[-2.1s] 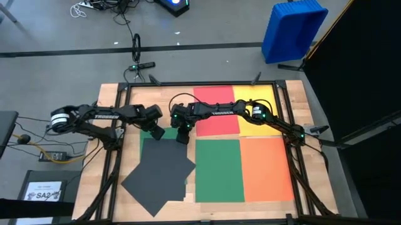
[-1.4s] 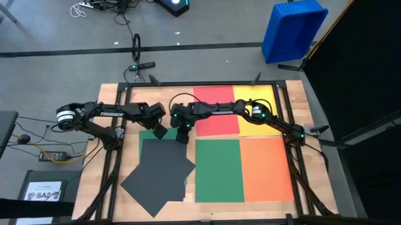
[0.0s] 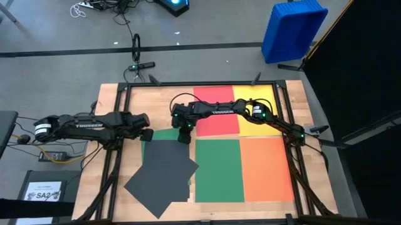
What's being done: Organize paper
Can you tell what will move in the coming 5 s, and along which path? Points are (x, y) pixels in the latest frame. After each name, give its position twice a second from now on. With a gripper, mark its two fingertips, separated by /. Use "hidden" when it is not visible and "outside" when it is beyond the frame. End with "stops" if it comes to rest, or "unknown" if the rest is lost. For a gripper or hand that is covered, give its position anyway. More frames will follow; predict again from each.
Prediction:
robot's left gripper: (137, 138)/(145, 140) (141, 138)/(148, 139) (146, 138)/(153, 138) (155, 136)/(161, 137) (161, 132)/(165, 133) (158, 133)/(163, 134) (141, 141)/(148, 142) (140, 142)/(147, 142) (145, 139)/(152, 140) (142, 140)/(149, 141) (148, 139)/(155, 140)

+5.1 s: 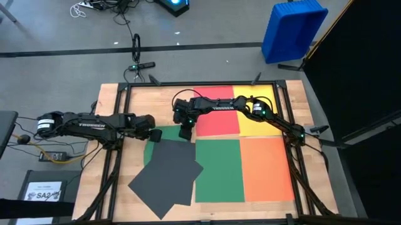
black paper sheet: (166, 178) (167, 178) (169, 179) (170, 181) (171, 181) (171, 181) stops
black paper sheet: (173, 171) (174, 172) (175, 173) (176, 173) (177, 173) (177, 173) (179, 174) (179, 174) stops
robot's left gripper: (150, 138)/(156, 139) (157, 137)/(163, 138) (165, 136)/(169, 137) (165, 138)/(169, 139) (163, 137)/(164, 137) (161, 135)/(161, 135) (159, 129)/(159, 129) (160, 132)/(160, 132) stops
robot's right gripper: (184, 132)/(184, 132) (184, 132)/(184, 132) (184, 132)/(184, 132) (184, 132)/(184, 132) (184, 132)/(184, 132) (181, 129)/(181, 129) (176, 124)/(176, 121) (169, 123)/(168, 118) (170, 132)/(169, 127) (171, 137)/(170, 134) (172, 134)/(172, 134)

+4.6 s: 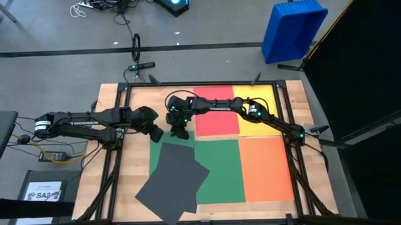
green paper sheet: (172, 160) (173, 160) (172, 160) (172, 159) (171, 156) (170, 150) (169, 147) stops
robot's left gripper: (162, 132)/(162, 132) (162, 132)/(162, 132) (161, 131)/(163, 134) (163, 134)/(164, 139) (163, 136)/(163, 136) (162, 129)/(162, 129) (165, 125)/(165, 125) (164, 125)/(164, 125) (166, 124)/(166, 124) (168, 125)/(168, 125) (170, 123)/(170, 123)
robot's right gripper: (171, 136)/(170, 134) (173, 134)/(173, 134) (171, 134)/(171, 134) (171, 133)/(171, 133) (171, 133)/(171, 133) (171, 126)/(171, 126) (178, 112)/(178, 109) (188, 122)/(187, 120) (207, 114)/(207, 112) (195, 125)/(196, 122) (195, 124)/(196, 119)

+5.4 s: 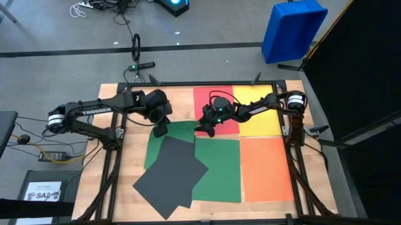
robot's left gripper: (170, 123)/(170, 123) (170, 123)/(170, 123) (167, 121)/(167, 122) (158, 124)/(160, 126) (157, 124)/(162, 128) (165, 127)/(168, 132) (166, 132)/(166, 132) (166, 129)/(166, 129) (169, 125)/(169, 125) (173, 119)/(173, 119) (173, 123)/(173, 123)
robot's right gripper: (194, 129)/(195, 125) (190, 128)/(190, 127) (192, 130)/(192, 130) (192, 130)/(192, 130) (192, 131)/(192, 131) (191, 131)/(191, 131) (190, 127)/(190, 127) (193, 119)/(193, 117) (201, 128)/(201, 124) (206, 128)/(208, 123) (196, 119)/(198, 112)

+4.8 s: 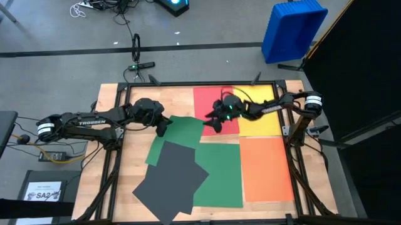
green paper sheet: (176, 142) (176, 142) (176, 142) (176, 141) (175, 134) (175, 130) (173, 127) (175, 130) (175, 132) stops
robot's left gripper: (173, 122)/(173, 122) (173, 123)/(173, 123) (173, 123)/(173, 123) (174, 122)/(174, 122) (173, 119)/(174, 121) (170, 113)/(170, 113) (171, 104)/(171, 104) (170, 100)/(170, 100) (156, 100)/(156, 100) (147, 117)/(147, 117) (153, 129)/(155, 132)
robot's right gripper: (203, 124)/(205, 118) (188, 121)/(188, 114) (186, 128)/(185, 124) (186, 125)/(186, 125) (180, 117)/(180, 117) (178, 110)/(178, 110) (176, 104)/(176, 104) (177, 114)/(177, 114) (179, 120)/(179, 120) stops

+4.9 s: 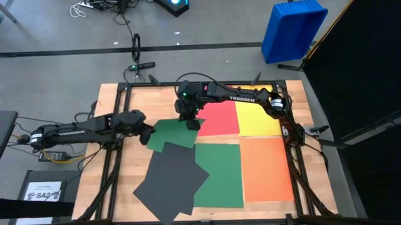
green paper sheet: (175, 134) (175, 134) (176, 134) (175, 135) (175, 129) (176, 125) (181, 129) (190, 148) (198, 165) (201, 169) (205, 169)
robot's left gripper: (154, 128)/(156, 131) (153, 122)/(157, 127) (157, 127)/(161, 133) (162, 131)/(163, 133) (165, 125)/(165, 125) (167, 119)/(167, 119) (174, 121)/(174, 121) (186, 142)/(186, 142) (192, 157)/(192, 157) (195, 161)/(195, 161) (196, 163)/(196, 163)
robot's right gripper: (179, 121)/(179, 121) (179, 122)/(179, 122) (179, 122)/(179, 122) (178, 121)/(178, 121) (175, 110)/(175, 110) (172, 100)/(172, 100) (181, 108)/(181, 108) (194, 126)/(194, 126) (195, 142)/(195, 142) (198, 147)/(198, 147) (202, 143)/(202, 142)

